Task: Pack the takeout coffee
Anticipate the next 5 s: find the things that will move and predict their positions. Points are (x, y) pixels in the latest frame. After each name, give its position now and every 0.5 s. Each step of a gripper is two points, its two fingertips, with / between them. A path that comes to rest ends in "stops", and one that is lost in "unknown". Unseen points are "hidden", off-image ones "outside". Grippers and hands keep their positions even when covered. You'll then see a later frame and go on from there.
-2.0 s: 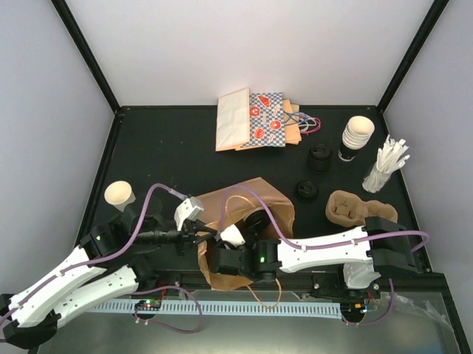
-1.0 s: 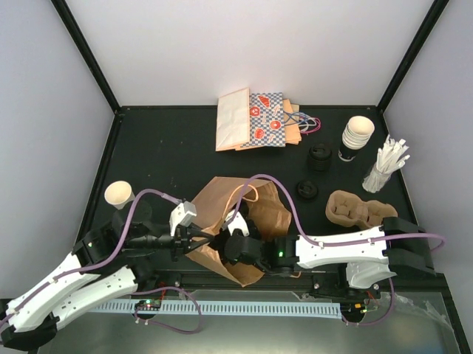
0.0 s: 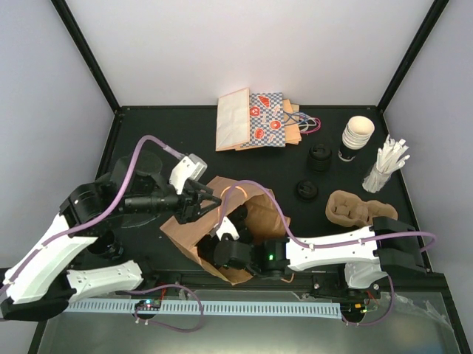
brown paper bag: (228, 229) (226, 228) (220, 227) (218, 229) (215, 231) (210, 231) (206, 230) (205, 231) (204, 233) (202, 235) (201, 235)
coffee cup with black lid: (238, 217) (238, 215) (234, 221) (228, 220) hidden hidden (225, 223) (224, 223) (222, 223) (217, 222) (214, 220)
robot's left gripper: (213, 193)/(221, 202) (216, 194)/(216, 195) (228, 185)/(228, 186) (230, 194)/(230, 194) (213, 213)/(214, 214) (210, 211)/(211, 211) (206, 204)/(206, 204) (204, 202)/(204, 203) (206, 203)/(206, 203) (207, 200)/(207, 200) (205, 198)/(205, 198)
robot's right gripper: (206, 247)/(228, 227) (206, 246)/(227, 227) (220, 254)/(240, 237) (193, 253)/(212, 234) (201, 252)/(223, 229) (184, 249)/(210, 229) (174, 240)/(201, 223) (168, 240)/(195, 225) (165, 246)/(191, 229) (164, 251)/(190, 232) (166, 248)/(188, 232)

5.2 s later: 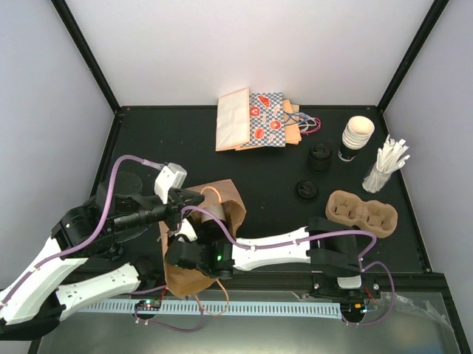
brown paper bag: (201, 235) (202, 233) (205, 229) (204, 229) (204, 232) (204, 228) (205, 229) (204, 228) (204, 214) (208, 205) (214, 221)
robot's left gripper: (204, 197)/(205, 198) (204, 196)/(204, 196) (202, 196)/(203, 197) (201, 202)/(201, 203) (203, 204)/(203, 205) (203, 203)/(203, 204) (204, 202)/(204, 202) (202, 203)/(202, 204) (202, 196)/(202, 196) (203, 195)/(203, 195) (194, 171)/(194, 171)
robot's right gripper: (171, 243)/(187, 231) (187, 232)/(187, 232) (189, 228)/(189, 228) (176, 250)/(197, 225) (171, 256)/(192, 231) (175, 241)/(189, 227) (173, 248)/(193, 223) (172, 250)/(191, 226) (183, 229)/(203, 209) (206, 216)/(208, 214) (205, 216)/(219, 196)

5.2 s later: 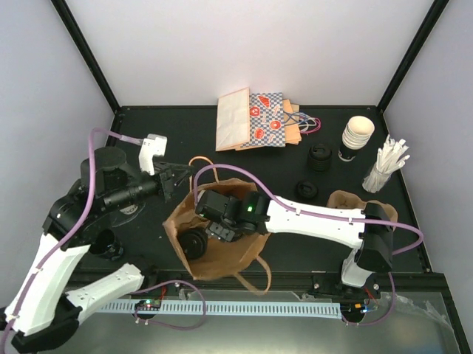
brown paper bag: (217, 228) (205, 209) stops
coffee cup with black lid: (193, 243) (200, 235) stops
white wrapped straw: (383, 164) (383, 164) (383, 164) hidden hidden hidden (383, 164) (383, 164) (382, 162) (377, 153) (329, 143)
robot's left gripper: (193, 168)/(193, 168) (184, 158)/(185, 158) (156, 146)/(178, 147) (133, 172)/(161, 179) (123, 186)/(155, 182) (128, 182)/(159, 179) (114, 185)/(146, 180) (110, 184)/(143, 177) (112, 184)/(144, 177) stops
robot's right gripper: (214, 228)/(227, 207) (201, 208)/(215, 186) (206, 165)/(232, 141) (290, 137)/(325, 129) (371, 154)/(391, 162) (366, 153)/(381, 160) (375, 149)/(387, 155) (378, 147)/(384, 150) (383, 147)/(383, 147) (393, 137)/(393, 137) (357, 129)/(357, 129)

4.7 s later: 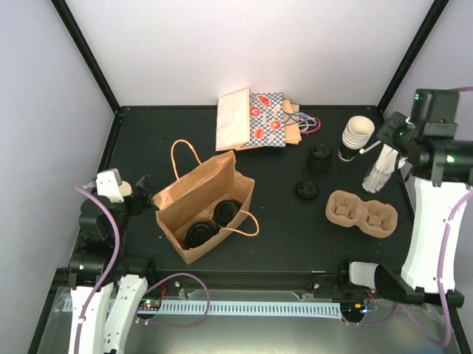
white wrapped straw: (373, 146) (290, 141) (260, 164) (238, 167) (216, 210) (211, 221) stops
robot's left gripper: (113, 185)/(145, 178) (116, 186)/(147, 179) (116, 186)/(148, 179) (116, 185)/(148, 179) (107, 188)/(138, 178) (98, 192)/(129, 177) (102, 192)/(132, 178) (106, 190)/(137, 177) stops
robot's right gripper: (394, 129)/(394, 129) (333, 127)/(333, 127) (297, 142)/(297, 142) (269, 139)/(272, 138) (277, 127)/(304, 124) (358, 140)/(378, 147) (399, 155)/(409, 161) (396, 159)/(405, 164) (397, 160)/(406, 165) (403, 161)/(404, 162) (404, 159)/(404, 159)

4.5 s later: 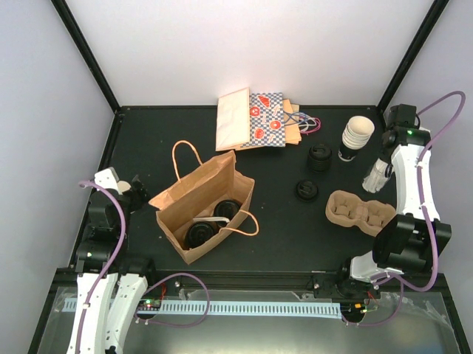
robot's right gripper: (403, 161)/(404, 162) (405, 159)/(405, 159) (425, 133)/(425, 133) (385, 153)/(412, 168) (397, 152)/(415, 164) (398, 158)/(406, 163) (398, 163)/(399, 163) (405, 159)/(406, 159) (398, 152)/(414, 162) (398, 160)/(405, 165) (409, 155)/(409, 155)

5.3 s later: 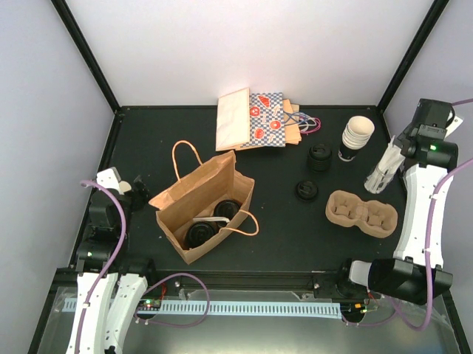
robot's right gripper: (423, 143)/(423, 143) (414, 149)/(414, 149) (402, 151)/(412, 158) (398, 155)/(404, 159) (405, 154)/(405, 154) (434, 135)/(434, 135) (428, 126)/(428, 126) (384, 114)/(384, 114) (417, 146)/(417, 146) (425, 139)/(425, 139) (423, 132)/(423, 132)

